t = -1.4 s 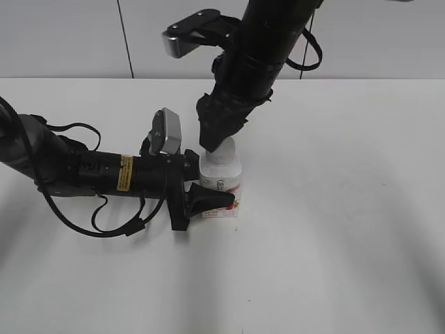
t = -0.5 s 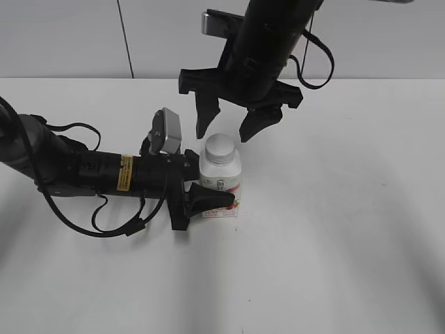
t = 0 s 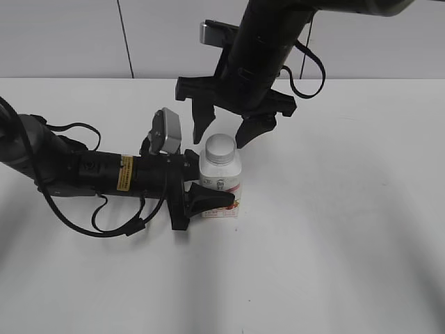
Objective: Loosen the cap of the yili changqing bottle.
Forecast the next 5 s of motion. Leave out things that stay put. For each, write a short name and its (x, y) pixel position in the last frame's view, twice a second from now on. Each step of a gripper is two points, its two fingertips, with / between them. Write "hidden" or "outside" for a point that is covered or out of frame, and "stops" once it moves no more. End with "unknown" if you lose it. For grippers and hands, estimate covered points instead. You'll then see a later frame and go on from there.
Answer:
white bottle cap: (220, 148) (220, 148) (220, 148) (220, 148) (220, 148) (221, 147) (223, 147) (233, 139) (275, 119) (341, 124) (374, 153)
robot's right gripper: (197, 140)/(235, 144) (197, 146)/(234, 150) (203, 153)/(232, 155) (205, 154)/(232, 154) (211, 162)/(227, 148) (218, 165)/(222, 145) (224, 168)/(222, 147) (229, 162)/(227, 140) (264, 134)/(275, 118) (330, 135)/(350, 131) (361, 172)/(383, 171)

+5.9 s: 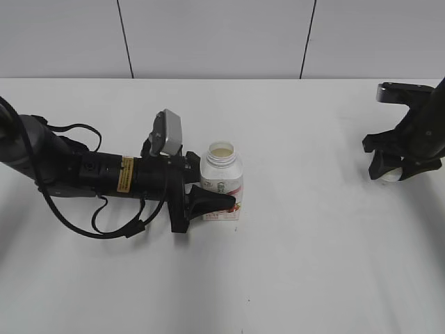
white bottle cap: (389, 173) (386, 181) (386, 181) (384, 183) stops
robot's left gripper: (231, 184)/(234, 202) (231, 184)/(234, 202) (230, 184)/(234, 202) (230, 184)/(234, 202) (230, 180)/(235, 206) (231, 167)/(237, 194) (233, 141)/(240, 169) (224, 97)/(236, 121) (97, 39)/(130, 61) (71, 102)/(110, 108) (40, 121)/(82, 118)
robot's right gripper: (374, 176)/(397, 176) (372, 184)/(394, 184) (371, 185)/(393, 186) (367, 185)/(398, 186) (367, 188)/(399, 188) (368, 191)/(400, 191) (372, 182)/(405, 182) (378, 158)/(413, 159) (384, 135)/(418, 136) (383, 138)/(418, 140) (389, 125)/(425, 128)

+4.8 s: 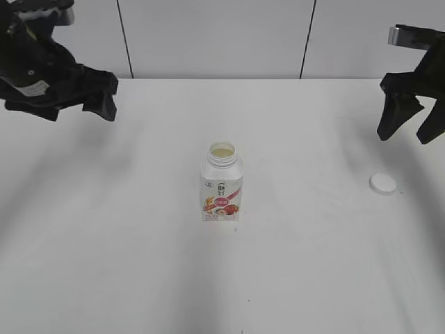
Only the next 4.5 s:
robot's left gripper: (64, 108)/(104, 108) (15, 140)/(60, 141) outside/(16, 163) outside outside stops
robot's right gripper: (384, 137)/(419, 140) (399, 104)/(437, 108) outside outside outside stops

